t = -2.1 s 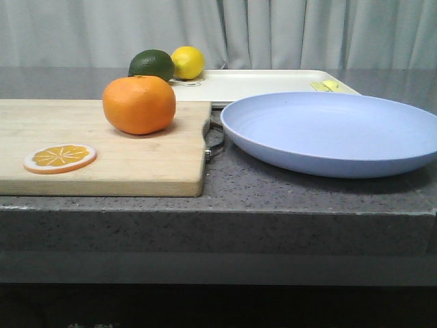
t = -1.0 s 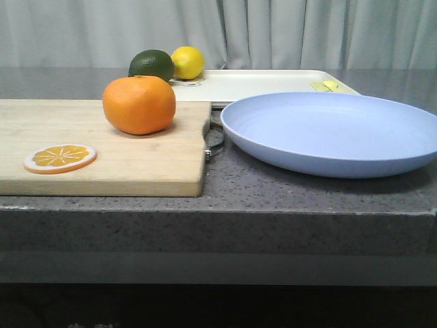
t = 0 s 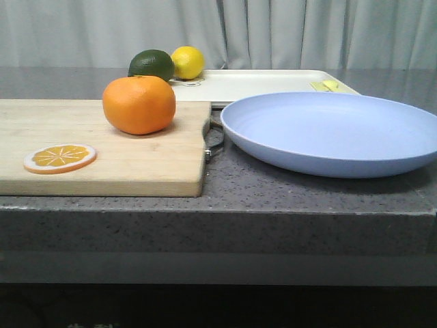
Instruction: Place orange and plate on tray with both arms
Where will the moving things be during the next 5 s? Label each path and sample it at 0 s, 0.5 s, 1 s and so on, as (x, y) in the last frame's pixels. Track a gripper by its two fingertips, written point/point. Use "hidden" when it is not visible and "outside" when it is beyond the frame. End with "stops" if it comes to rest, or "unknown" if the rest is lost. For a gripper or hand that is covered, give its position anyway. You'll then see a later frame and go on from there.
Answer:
whole orange: (139, 105) (139, 105) (139, 105) (139, 105) (139, 105) (139, 105) (139, 105) (139, 105) (139, 105) (214, 46) (299, 88)
robot's left gripper: outside outside outside outside outside outside (83, 4)/outside (132, 76)/(178, 82) (132, 107)/(169, 114) (181, 41)/(218, 43) (307, 110)/(351, 120)

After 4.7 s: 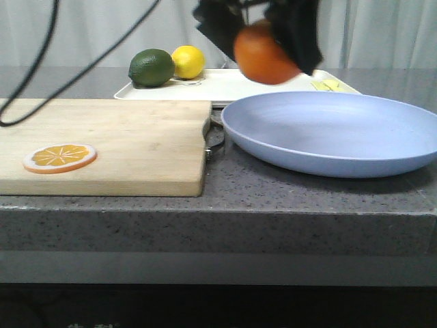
whole orange: (270, 53) (319, 112) (320, 113) (321, 113) (321, 113) (321, 113) (321, 113) (321, 113) (321, 113) (321, 113) (318, 112)
robot's left gripper: (254, 51)/(295, 55) (309, 110)/(354, 120) (303, 98)/(354, 112) (316, 16)/(319, 16) (293, 33)/(293, 33) outside outside outside outside outside outside
robot's right gripper: outside outside outside outside outside outside outside outside outside (409, 75)/outside (409, 116)/(419, 119)

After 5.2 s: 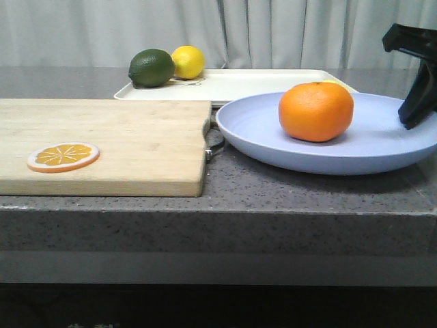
whole orange: (316, 111) (303, 54) (276, 16) (235, 60) (228, 71) stops
light blue plate: (330, 132) (325, 73) (295, 32) (248, 71) (238, 81) stops
robot's right gripper: (408, 112)/(414, 114) (409, 52)/(413, 54) (365, 22)/(368, 23) (304, 61)/(306, 62) (297, 64)/(312, 72) (337, 4)/(337, 4) outside outside outside outside outside

